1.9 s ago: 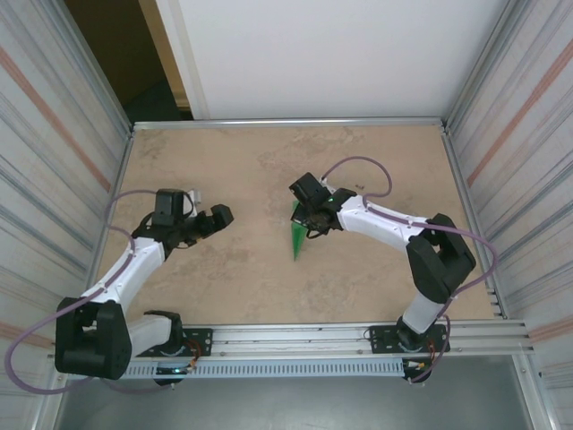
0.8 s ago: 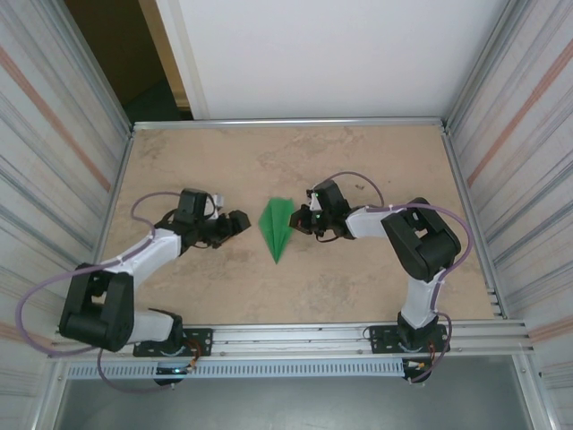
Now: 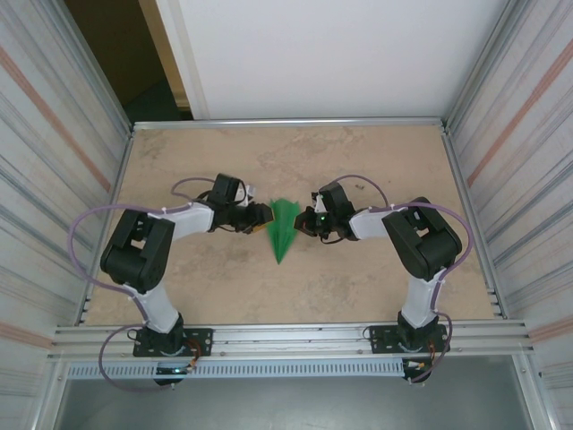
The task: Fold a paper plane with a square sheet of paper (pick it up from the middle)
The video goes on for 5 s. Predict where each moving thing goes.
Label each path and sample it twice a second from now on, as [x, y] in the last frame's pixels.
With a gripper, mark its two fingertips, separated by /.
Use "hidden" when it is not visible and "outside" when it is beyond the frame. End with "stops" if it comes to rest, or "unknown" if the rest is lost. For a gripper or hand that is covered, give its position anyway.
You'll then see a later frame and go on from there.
robot's right gripper: [294, 225]/[294, 225] [296, 225]/[296, 225] [302, 226]/[302, 226] [299, 220]/[309, 224] [285, 234]/[296, 236] [272, 238]/[285, 238] [274, 240]/[284, 240] [273, 239]/[286, 239] [274, 239]/[286, 239] [281, 241]/[288, 241] [289, 239]/[290, 239]

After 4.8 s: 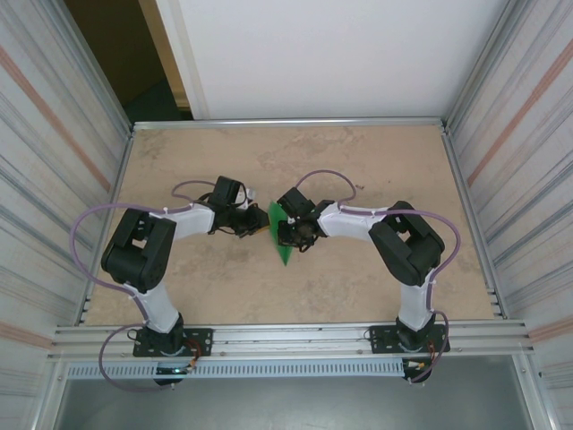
green paper plane: [283, 228] [290, 219] [296, 210] [302, 202] [300, 200] [299, 197] [301, 196] [304, 196] stops
robot's left gripper: [269, 226]/[271, 225] [232, 214]/[247, 205] [218, 226]/[239, 215] [219, 228]/[240, 217] [220, 229]/[241, 218] [220, 229]/[241, 218] [220, 229]/[241, 217] [211, 221]/[233, 210] [159, 214]/[189, 200] [145, 222]/[177, 212] [165, 211]/[195, 209]
robot's right gripper: [282, 241]/[285, 241] [309, 222]/[310, 222] [305, 212]/[307, 211] [304, 214]/[310, 214] [302, 211]/[310, 211] [300, 206]/[308, 207] [302, 208]/[310, 208] [302, 196]/[314, 196] [375, 182]/[408, 192] [408, 206]/[440, 218] [395, 200]/[425, 207]

